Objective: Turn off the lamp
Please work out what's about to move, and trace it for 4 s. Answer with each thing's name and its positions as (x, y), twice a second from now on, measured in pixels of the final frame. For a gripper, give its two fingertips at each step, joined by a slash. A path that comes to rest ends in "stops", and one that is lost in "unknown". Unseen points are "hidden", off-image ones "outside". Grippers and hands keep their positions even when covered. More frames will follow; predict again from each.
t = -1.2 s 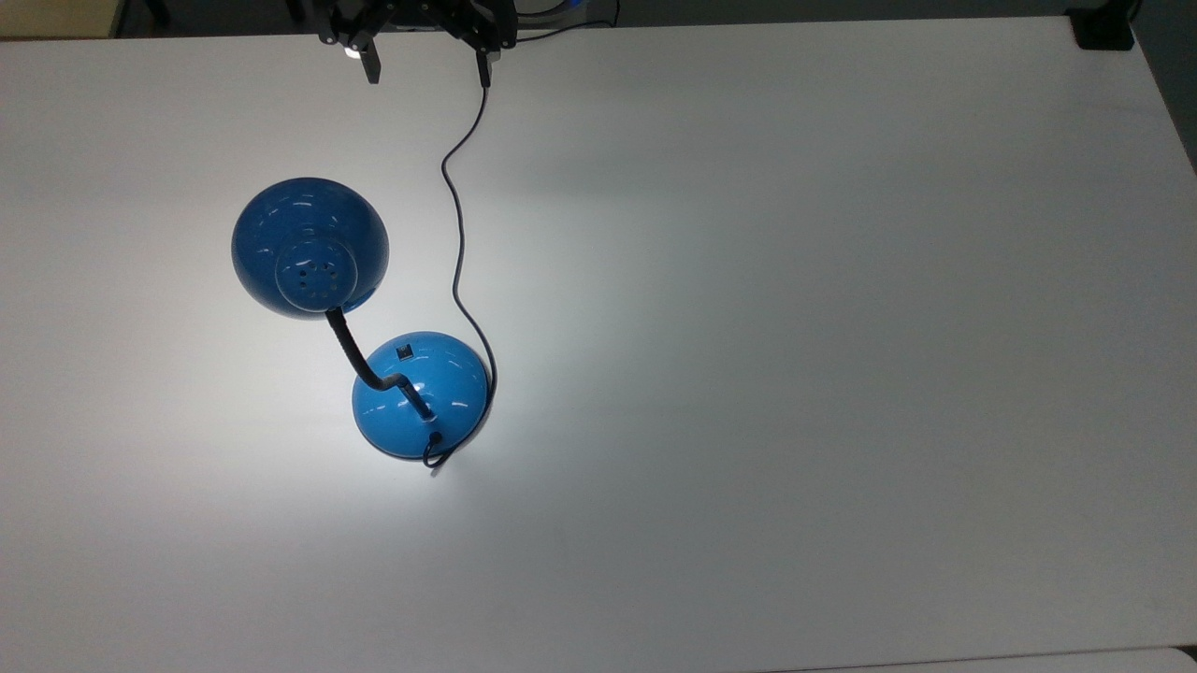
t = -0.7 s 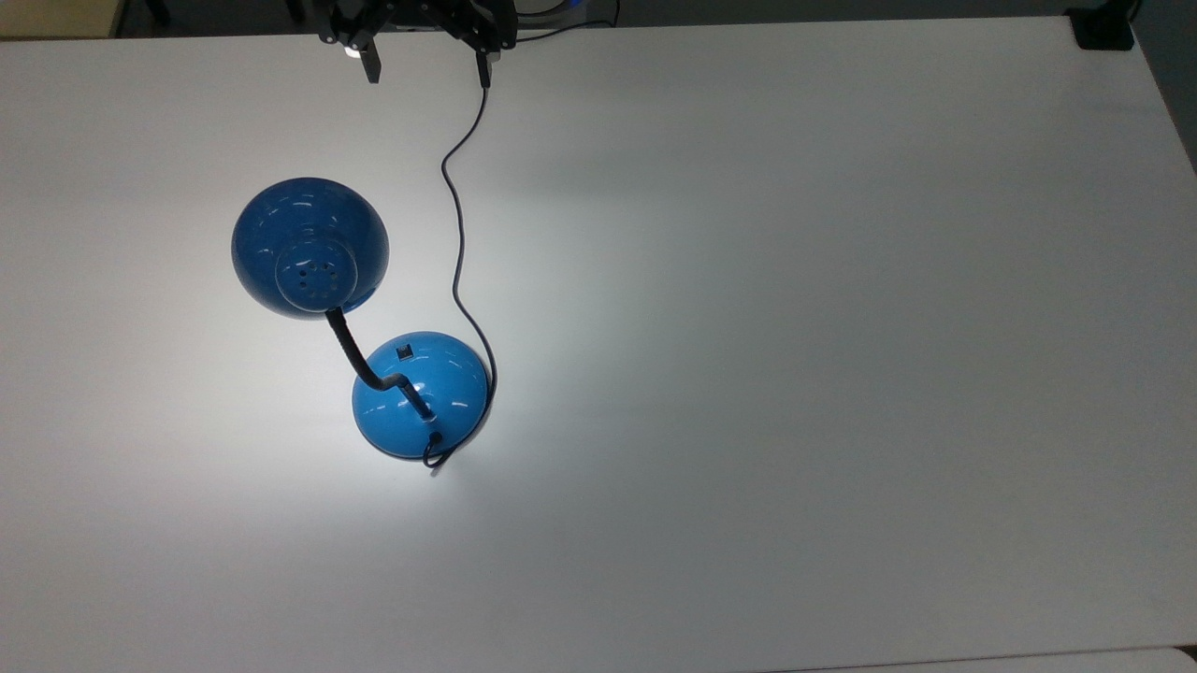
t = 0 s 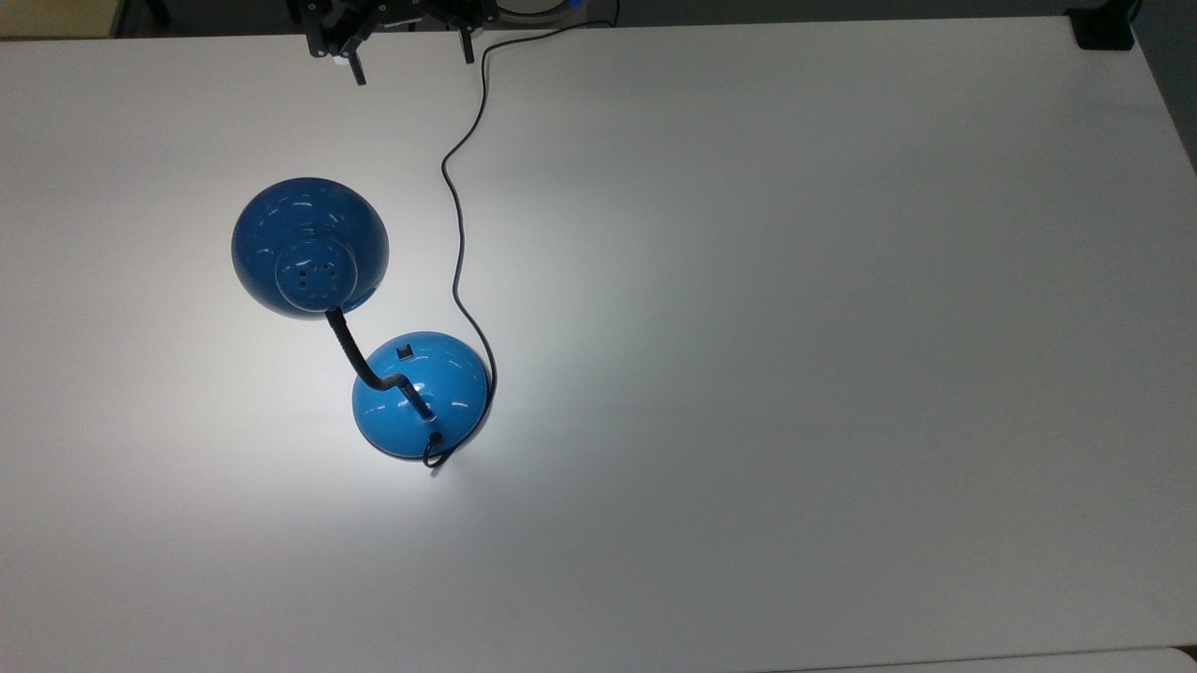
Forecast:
gripper: (366, 85)/(462, 65) (344, 189)/(419, 177) (373, 280)/(374, 280) (381, 333)/(381, 333) (403, 347)/(404, 347) (411, 360)/(412, 360) (416, 356)/(417, 356) (447, 300)/(451, 300) (406, 134)/(473, 121)

